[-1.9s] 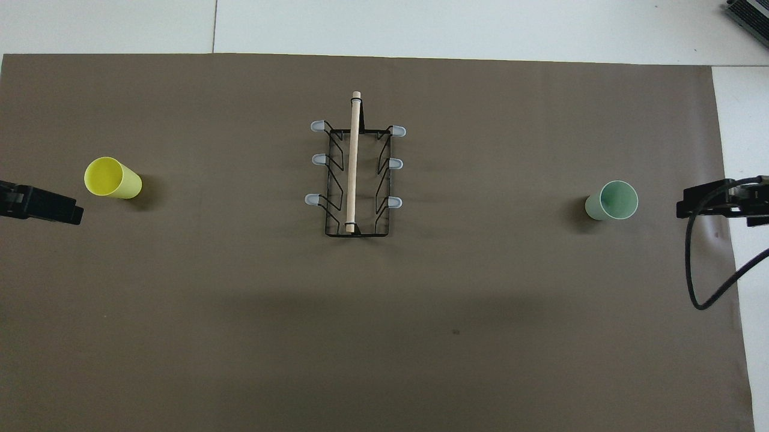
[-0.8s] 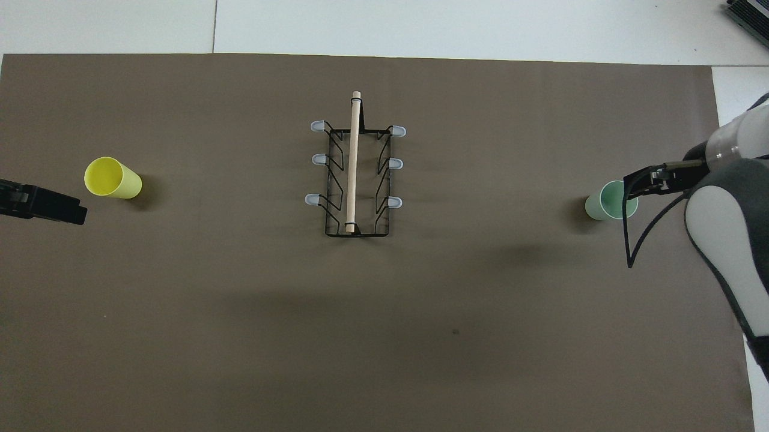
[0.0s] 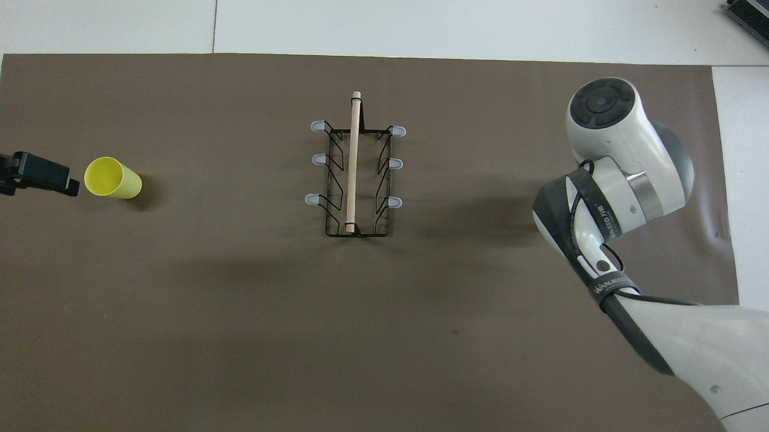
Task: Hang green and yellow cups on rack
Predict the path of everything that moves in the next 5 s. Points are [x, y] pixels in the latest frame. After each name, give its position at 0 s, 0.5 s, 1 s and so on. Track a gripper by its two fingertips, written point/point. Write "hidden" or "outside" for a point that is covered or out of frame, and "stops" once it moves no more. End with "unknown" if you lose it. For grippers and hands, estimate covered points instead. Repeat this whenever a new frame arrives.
pale green cup: hidden [612, 202] [615, 200] [614, 202] [614, 203] [617, 202] [618, 195] [577, 167] [535, 138] [483, 135] [432, 160]
robot's left gripper: [71, 186]/[12, 186] [61, 143]/[7, 152] [59, 134]/[16, 156] [48, 123]/[23, 158] [59, 141]/[55, 183] [61, 172]/[70, 214] [76, 172]/[92, 209] [93, 167]/[110, 203] [102, 160]/[119, 196] [106, 157]/[124, 193] [124, 157]/[139, 188]
robot's right gripper: [622, 161]/[599, 202] [598, 167]/[594, 210] [595, 169]/[598, 211] [595, 178]/[597, 220] [601, 180]/[605, 221] [614, 183]/[617, 218] [612, 176]/[606, 205] [587, 140]/[566, 168] [542, 118]/[515, 142] [498, 117]/[467, 135] [436, 145]/[407, 157]

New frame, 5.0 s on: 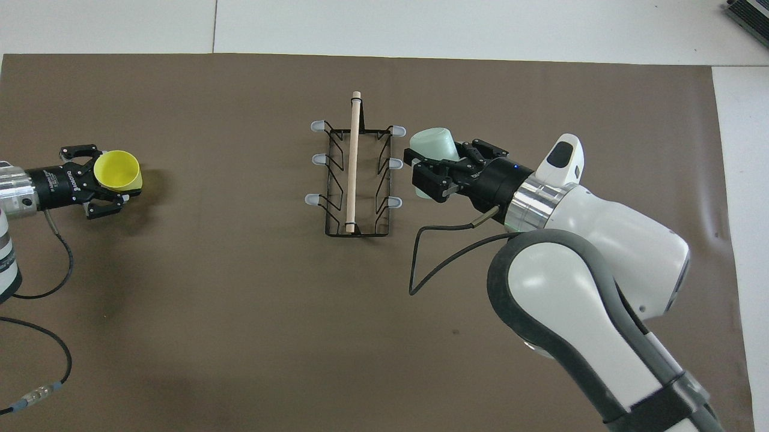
yellow cup: [118, 173] [117, 167] [90, 144] [90, 137] [133, 139] [178, 139] [221, 139] [265, 139] [278, 151] [291, 166] [298, 177]
pale green cup: [434, 157] [414, 189] [405, 197] [404, 192] [397, 195] [394, 199] [392, 204] stops
robot's left gripper: [121, 156]/[137, 190] [122, 153]/[135, 182] [91, 127]/[108, 158] [90, 114]/[104, 150] [133, 114]/[133, 150] [219, 124]/[198, 151] [271, 127]/[240, 145] [296, 133]/[262, 149] [299, 146]/[266, 161] [312, 158]/[279, 174] [318, 169]/[286, 184]
robot's right gripper: [437, 143]/[408, 154] [414, 173]/[389, 186] [404, 181]/[380, 200] [404, 167]/[381, 191] [397, 172]/[374, 197] [390, 178]/[368, 203] [390, 183]/[367, 210] [414, 166]/[381, 200] [498, 130]/[464, 173] [549, 119]/[522, 167] [587, 128]/[559, 174]

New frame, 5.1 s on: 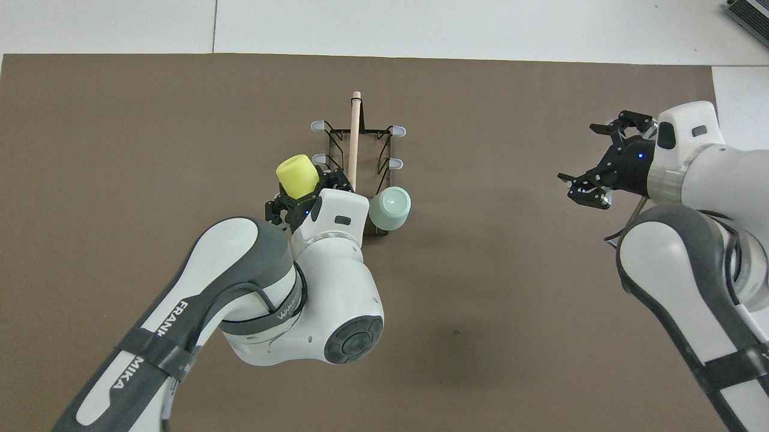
yellow cup: [299, 179] [300, 185] [317, 199] hidden [321, 204] stops
robot's left gripper: [317, 169]/[285, 184] [317, 174]/[286, 190] [327, 172]/[282, 195] [314, 152]/[266, 175] [270, 145]/[216, 155] [195, 166]/[138, 164] [119, 187]/[64, 182] [93, 183]/[35, 175] [94, 195]/[34, 185] [105, 207]/[44, 193] [98, 208]/[36, 195]
robot's right gripper: [592, 130]/[563, 175] [625, 143]/[583, 180] [662, 162]/[604, 180] [725, 190]/[653, 193] [737, 200]/[664, 200] [750, 203]/[674, 202] [757, 204]/[680, 204] stops

